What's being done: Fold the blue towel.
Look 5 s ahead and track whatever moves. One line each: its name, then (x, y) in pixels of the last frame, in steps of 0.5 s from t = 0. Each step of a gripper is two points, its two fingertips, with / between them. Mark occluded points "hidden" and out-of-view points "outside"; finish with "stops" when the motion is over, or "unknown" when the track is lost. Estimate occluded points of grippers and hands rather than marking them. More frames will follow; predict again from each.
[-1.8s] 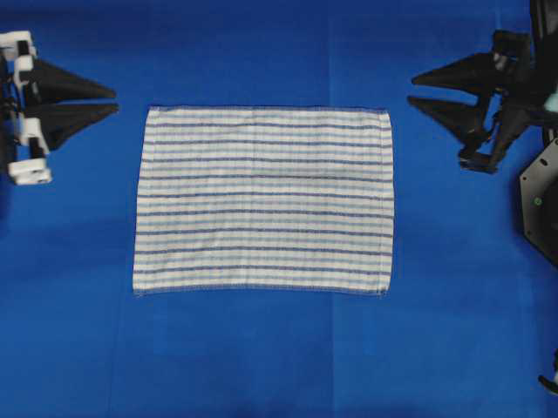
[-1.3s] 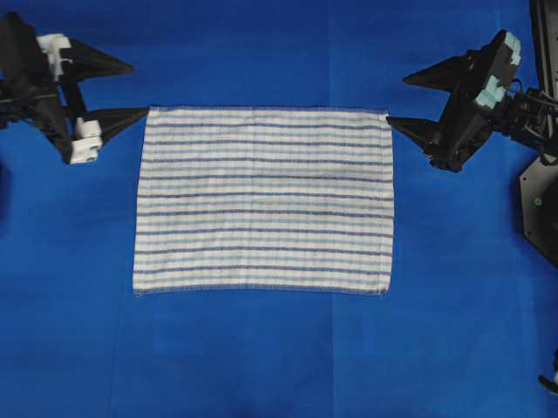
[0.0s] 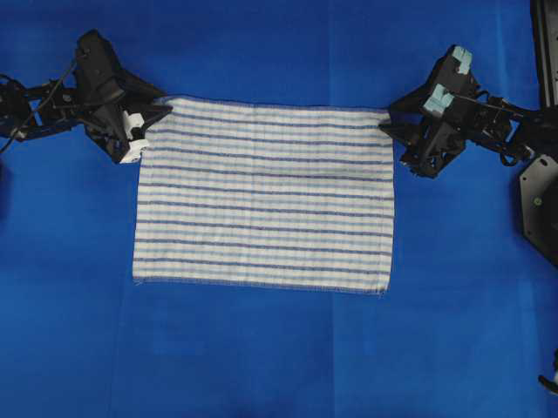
blue-striped white towel: (264, 195) (265, 193) (266, 191) (265, 196) (265, 218) (265, 235) stops
robot's left gripper: (163, 101)/(171, 117) (166, 112)/(172, 126) (160, 114)/(162, 120) (162, 129)/(164, 134) (163, 179)/(163, 186) (161, 236)/(160, 243) (163, 238)/(161, 257) (155, 219)/(149, 273) (156, 163)/(160, 215) (159, 170)/(164, 216) (161, 193)/(161, 198)
robot's right gripper: (384, 125)/(393, 112) (384, 116)/(385, 115) (385, 104)/(386, 103) (384, 120)/(384, 118) (391, 175)/(392, 173) (389, 231)/(389, 229) (383, 258)/(383, 257) (382, 285)/(389, 233) (376, 211)/(392, 162) (369, 213)/(386, 169) (375, 200)/(378, 193)

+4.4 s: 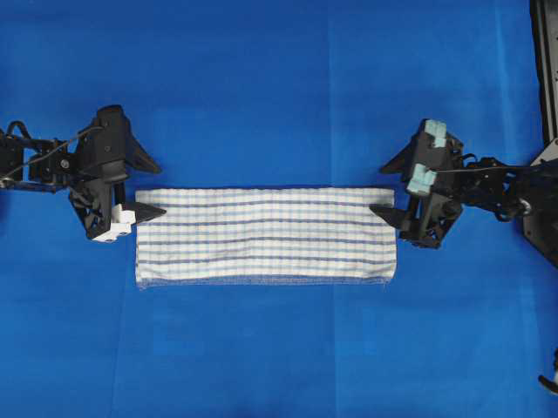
blue-striped white towel: (266, 236) (265, 234) (265, 223) (269, 199) (280, 174) (299, 144) (321, 138) (324, 140) (306, 147) (291, 151) (281, 149)
robot's left gripper: (160, 169)/(165, 216) (160, 191)/(162, 199) (158, 191)/(159, 196) (150, 189)/(150, 195) (190, 203)/(190, 208) (289, 220)/(290, 226) (354, 233)/(354, 239) (352, 234)/(352, 240) (323, 232)/(324, 237) (272, 229)/(274, 240) (219, 225)/(234, 264)
robot's right gripper: (371, 213)/(388, 167) (374, 202)/(378, 191) (378, 191)/(379, 189) (393, 188)/(393, 186) (381, 130)/(382, 128) (345, 50)/(346, 48) (326, 15)/(327, 13) (327, 15)/(329, 14) (292, 26)/(294, 24) (262, 36)/(263, 34) (243, 54)/(266, 18)

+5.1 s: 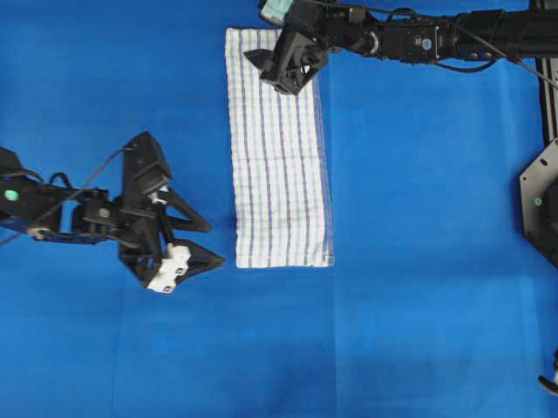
blue-striped white towel: (279, 149) (279, 149) (279, 149) (279, 149) (279, 149) (279, 148) (279, 146) (280, 143) (281, 140) (282, 175) (282, 192)
robot's left gripper: (209, 225)/(224, 264) (190, 150)/(206, 189) (219, 91)/(236, 140) (211, 35)/(236, 81) (222, 4)/(251, 44) (223, 16)/(250, 51) (239, 39)/(242, 43) (247, 27)/(249, 32) (248, 23)/(250, 27) (253, 101)/(255, 107) (251, 190)/(252, 196)
robot's right gripper: (242, 57)/(270, 14) (284, 45)/outside (324, 65)/(354, 15) (313, 57)/(344, 8) (297, 54)/(328, 13) (290, 52)/(320, 14) (299, 42)/(300, 41) (304, 30)/(305, 29) (309, 30)/(310, 29) (314, 102)/(315, 100) (322, 174)/(323, 173)

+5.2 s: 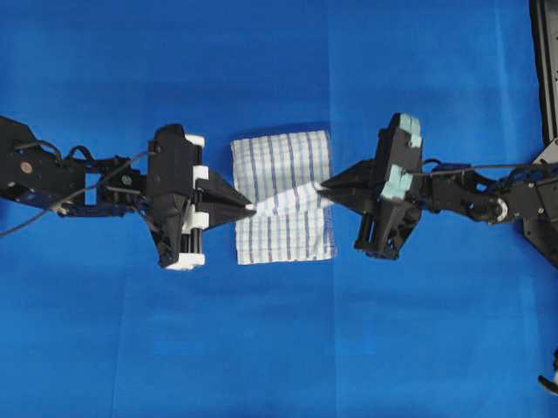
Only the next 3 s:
robot's left gripper: (252, 208)/(252, 214) (251, 224)/(252, 230) (249, 230)/(250, 248) (231, 211)/(227, 272) (183, 190)/(176, 254) (121, 170)/(108, 236) (85, 166)/(70, 231)
robot's right gripper: (325, 191)/(325, 189) (325, 210)/(326, 208) (316, 234)/(334, 197) (333, 231)/(349, 179) (384, 214)/(393, 155) (427, 200)/(433, 141) (434, 194)/(444, 139)

